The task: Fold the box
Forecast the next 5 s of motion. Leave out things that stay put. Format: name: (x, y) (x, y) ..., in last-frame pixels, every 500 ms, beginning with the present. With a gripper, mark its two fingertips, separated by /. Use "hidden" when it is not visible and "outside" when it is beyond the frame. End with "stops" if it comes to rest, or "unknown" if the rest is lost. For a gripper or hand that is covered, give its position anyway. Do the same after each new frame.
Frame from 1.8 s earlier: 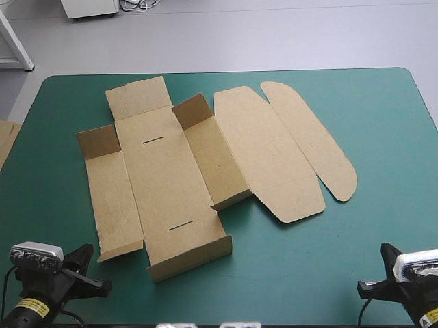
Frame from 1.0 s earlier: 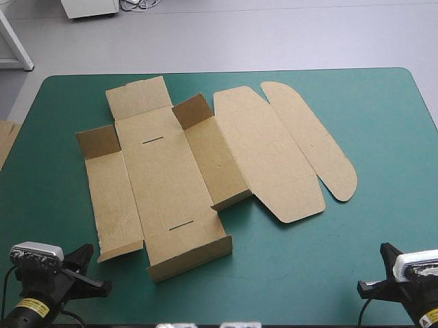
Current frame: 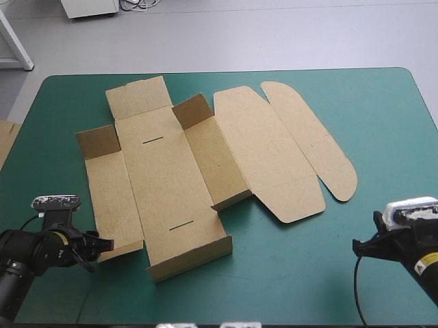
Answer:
brown cardboard box: (209, 171) (209, 171) (209, 171) (217, 167) (227, 161) (236, 156) (239, 143) (241, 145) (245, 158) (249, 186) (250, 194)
left gripper: (92, 232)/(98, 236) (100, 231)/(108, 231) (109, 228)/(117, 224) (122, 220)/(128, 216) (136, 212)/(141, 209) (150, 205)/(154, 202) (143, 183)/(147, 181) (141, 170)/(144, 168) (143, 162)/(146, 162) (152, 155)/(155, 157) (169, 135)/(171, 138)
right gripper: (374, 214)/(379, 212) (364, 195)/(369, 193) (354, 181)/(358, 179) (352, 182)/(356, 179) (352, 182)/(356, 179) (351, 182)/(355, 179) (352, 179)/(356, 176) (353, 174)/(358, 171) (355, 169)/(359, 167) stops

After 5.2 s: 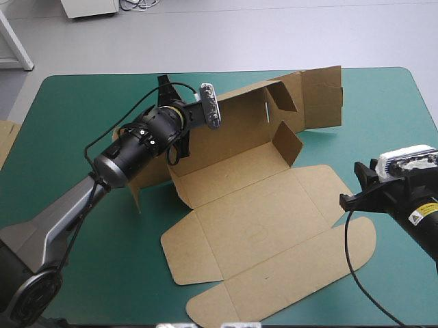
brown cardboard box: (250, 191) (274, 192) (283, 193) (287, 194) (290, 194) (292, 195) (294, 196) (296, 197) stops
left gripper: (177, 124)/(179, 126) (208, 115)/(209, 119) (222, 117)/(223, 121) (230, 118)/(231, 122) (233, 118)/(233, 122) (234, 118)/(235, 121) (237, 118)/(238, 121) (239, 117)/(240, 121) (242, 117)/(243, 121) stops
right gripper: (355, 165)/(359, 162) (391, 166)/(396, 164) (416, 163)/(421, 161) (411, 152)/(416, 150) (414, 120)/(418, 118) (418, 99)/(422, 96) outside outside outside (380, 97)/(381, 94) (385, 108)/(386, 104)

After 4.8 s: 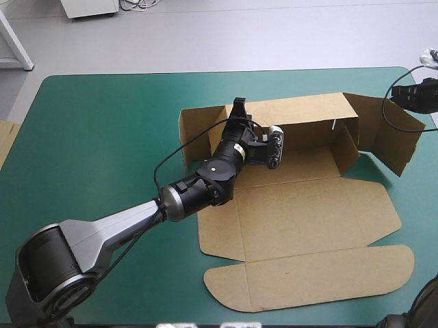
brown cardboard box: (298, 199) (294, 200) (292, 200) (291, 201) (291, 201) (291, 201) (290, 201) (289, 200) (287, 200) (283, 204) (283, 204)
left gripper: (244, 117)/(245, 121) (244, 117)/(245, 121) (244, 117)/(245, 121) (244, 117)/(245, 121) (244, 117)/(245, 121) (244, 117)/(245, 121) (244, 117)/(245, 121) (243, 117)/(244, 121) (242, 117)/(242, 121) (251, 111)/(251, 142) (260, 142)/(262, 179)
right gripper: (390, 100)/(391, 97) (378, 119)/(379, 115) (367, 137)/(368, 133) (344, 145)/(344, 141) (333, 149)/(333, 145) (334, 152)/(334, 148) (334, 150)/(338, 146) (334, 146)/(343, 141) (337, 144)/(342, 141) (332, 145)/(336, 142) (331, 145)/(335, 142)

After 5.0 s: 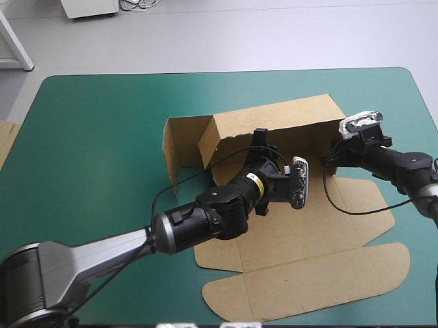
brown cardboard box: (283, 204) (283, 204) (284, 204) (280, 208) (278, 215) (276, 221) (273, 223) (273, 223) (273, 224) (274, 221) (277, 212)
left gripper: (272, 146)/(271, 185) (141, 101)/(170, 125) (68, 107)/(74, 108) (87, 156)/(91, 161) (96, 174)/(99, 179) (100, 175)/(103, 180) (101, 175)/(104, 180) (101, 174)/(104, 179) (101, 171)/(104, 176) stops
right gripper: (331, 145)/(335, 142) (331, 145)/(335, 142) (332, 144)/(336, 142) (331, 148)/(336, 146) (332, 151)/(336, 148) (329, 152)/(334, 150) (318, 153)/(328, 151) (315, 163)/(333, 162) (315, 177)/(332, 174) (319, 174)/(329, 172) (327, 160)/(335, 159)

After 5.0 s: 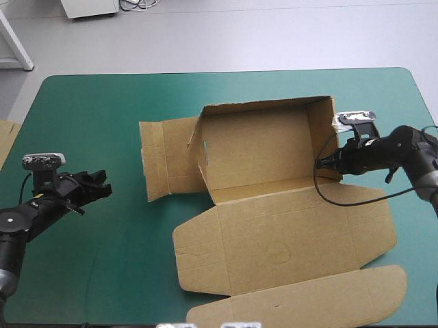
brown cardboard box: (277, 212) (275, 211) (274, 209) (272, 208) (277, 213) (278, 206) (274, 182) (270, 159) (265, 156) (265, 156) (275, 157)
left gripper: (103, 171)/(105, 176) (105, 171)/(107, 176) (106, 171)/(109, 176) (107, 172)/(110, 177) (109, 173)/(111, 177) (109, 173)/(112, 178) (105, 160)/(108, 165) (105, 142)/(108, 147) (140, 144)/(141, 148) (164, 141)/(165, 143) (173, 112)/(174, 115)
right gripper: (328, 161)/(335, 159) (319, 152)/(328, 152) (311, 144)/(321, 145) (304, 140)/(314, 141) (299, 138)/(310, 137) (304, 131)/(313, 130) (315, 116)/(321, 115) (326, 97)/(330, 96) (328, 87)/(332, 86) stops

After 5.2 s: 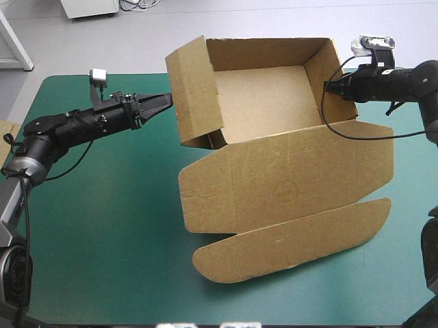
brown cardboard box: (281, 157) (285, 158) (287, 161) (287, 168) (284, 174) (283, 177) (277, 175) (265, 179) (244, 192) (233, 204) (232, 200)
left gripper: (173, 98)/(174, 102) (191, 102)/(193, 107) (201, 105)/(202, 110) (212, 109)/(212, 114) (217, 116)/(217, 122) (212, 128)/(219, 127) (200, 128)/(214, 127) (193, 127)/(206, 127) (188, 128)/(197, 128) (185, 136)/(192, 136) (187, 133)/(194, 134)
right gripper: (332, 88)/(336, 87) (332, 88)/(336, 87) (331, 90)/(335, 89) (330, 95)/(334, 94) (325, 100)/(330, 99) (320, 102)/(325, 102) (316, 102)/(321, 101) (310, 109)/(315, 109) (302, 128)/(307, 129) (293, 141)/(299, 142) (292, 139)/(297, 140)

